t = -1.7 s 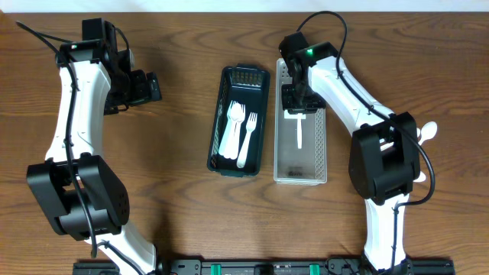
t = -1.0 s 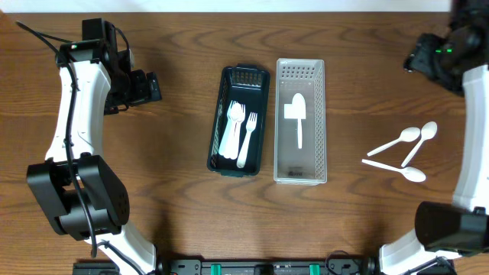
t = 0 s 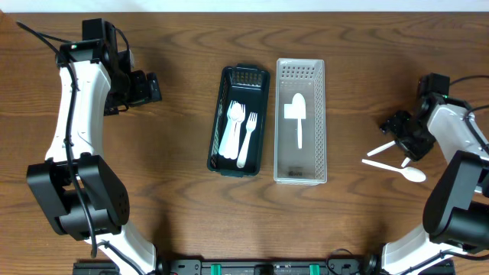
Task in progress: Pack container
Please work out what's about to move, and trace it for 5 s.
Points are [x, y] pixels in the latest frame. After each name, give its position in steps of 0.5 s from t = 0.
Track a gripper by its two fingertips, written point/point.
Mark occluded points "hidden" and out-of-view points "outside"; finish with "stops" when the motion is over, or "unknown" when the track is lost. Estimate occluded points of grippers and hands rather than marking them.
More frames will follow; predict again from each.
white plastic spoon: [397, 141] [397, 141] [397, 142] [397, 145] [393, 139] [366, 107] [316, 87] [309, 100] [302, 113] [300, 118] [300, 118]
robot's right gripper: [388, 134]/[407, 154] [391, 135]/[408, 155] [388, 137]/[405, 157] [395, 143]/[401, 150] [396, 144]/[397, 145] [367, 89]/[367, 89] [310, 92]/[311, 92] [301, 113]/[306, 114] [308, 84]/[322, 86] [435, 87]/[456, 103] [435, 133]/[450, 149]

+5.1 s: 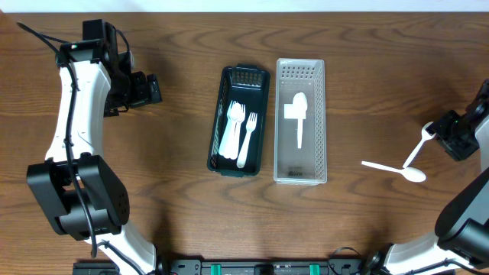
white plastic spoon: [421, 142] [421, 142] [421, 142] [423, 143] [416, 138] [379, 129] [327, 121] [294, 117] [289, 121] stops
robot's right gripper: [433, 133]/[449, 149] [425, 134]/[441, 149] [418, 134]/[433, 148] [423, 140]/[428, 144] [420, 141]/[421, 142] [368, 67]/[370, 68] [295, 97]/[297, 98] [294, 111]/[304, 112] [323, 61]/[343, 68] [438, 113]/[446, 147] [393, 149]/[394, 177]

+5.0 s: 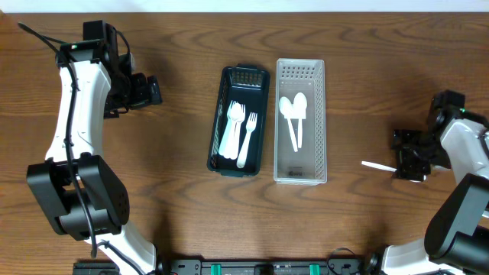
white plastic spoon: [398, 170] [398, 170] [398, 170] [398, 170] [397, 171] [396, 174] [395, 171] [387, 132] [334, 90] [310, 105] [305, 119]
robot's right gripper: [393, 149]/[394, 177] [405, 154]/[406, 181] [402, 157]/[404, 183] [403, 161]/[403, 181] [398, 171]/[399, 182] [397, 173]/[397, 180] [395, 176]/[396, 177] [391, 135]/[391, 135] [326, 81]/[326, 81] [305, 103]/[305, 103] [299, 114]/[306, 114]

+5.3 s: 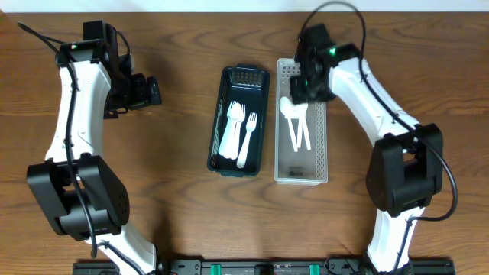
white plastic spoon: [299, 118] [299, 118] [299, 118] [299, 118] [292, 119] [285, 119] stops
white plastic spoon: [300, 118] [300, 118] [300, 118] [300, 118] [293, 118] [286, 118] stops
white plastic spoon: [289, 121] [289, 121] [289, 121] [289, 121] [282, 122] [274, 122] stops
white plastic spoon: [304, 120] [304, 120] [304, 120] [304, 120] [298, 120] [292, 120] stops
clear perforated basket: [301, 121] [301, 121] [301, 121] [301, 121] [293, 122] [286, 122] stops
robot's left gripper: [121, 110]/[157, 103] [123, 59]/[169, 63] [132, 70]/[173, 76] [133, 72]/[174, 77] [133, 72]/[174, 77] [133, 70]/[174, 75] [126, 61]/[169, 65] [95, 94]/[150, 94] [104, 150]/[154, 149] [108, 162]/[156, 162] [112, 181]/[158, 183]
robot's right gripper: [295, 96]/[309, 95] [343, 37]/[363, 38] [352, 82]/[354, 82] [330, 103]/[332, 104] [309, 107]/[311, 107] [324, 99]/[329, 99] [369, 26]/[399, 31] [381, 54]/[416, 62] [349, 140]/[393, 148] [353, 144]/[397, 154] [354, 148]/[398, 156]

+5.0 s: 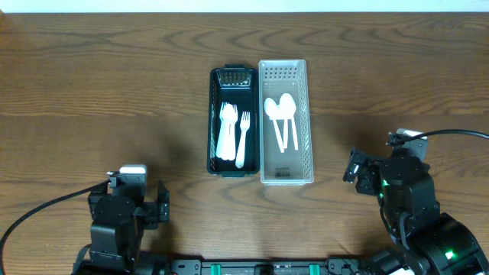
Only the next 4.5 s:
robot's left gripper: [112, 181]/[158, 183] [112, 181]/[157, 184] [112, 181]/[157, 184] [112, 181]/[157, 184] [112, 181]/[157, 184] [112, 181]/[157, 184] [100, 165]/[150, 163] [134, 149]/[176, 152] [140, 152]/[181, 157] [140, 152]/[181, 157]
robot's right gripper: [354, 148]/[398, 156] [360, 148]/[403, 157] [367, 157]/[410, 160] [353, 162]/[394, 161] stops

